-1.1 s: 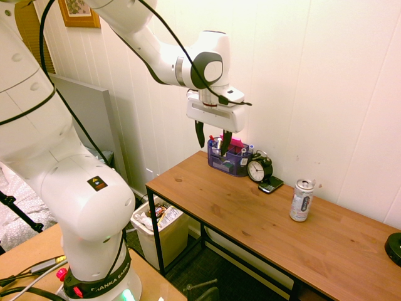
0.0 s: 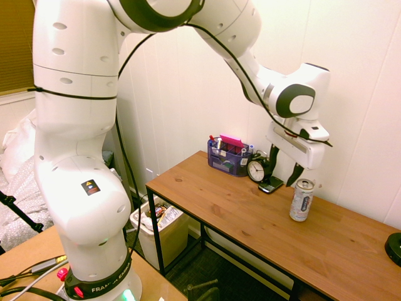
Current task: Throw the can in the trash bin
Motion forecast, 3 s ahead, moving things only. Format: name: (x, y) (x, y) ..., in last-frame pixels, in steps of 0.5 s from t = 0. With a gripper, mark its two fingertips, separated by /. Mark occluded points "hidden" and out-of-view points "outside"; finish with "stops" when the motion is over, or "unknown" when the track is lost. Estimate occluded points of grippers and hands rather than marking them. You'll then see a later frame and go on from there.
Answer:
silver drink can: (301, 200) (303, 199) (304, 199) (286, 193) (269, 187) (183, 153) (151, 137)
gripper: (290, 185)/(274, 171) (302, 193)/(288, 179) (308, 196)/(295, 182) (309, 195)/(300, 186) (278, 187)/(271, 181) (177, 144)/(170, 142) (155, 136)/(149, 133)

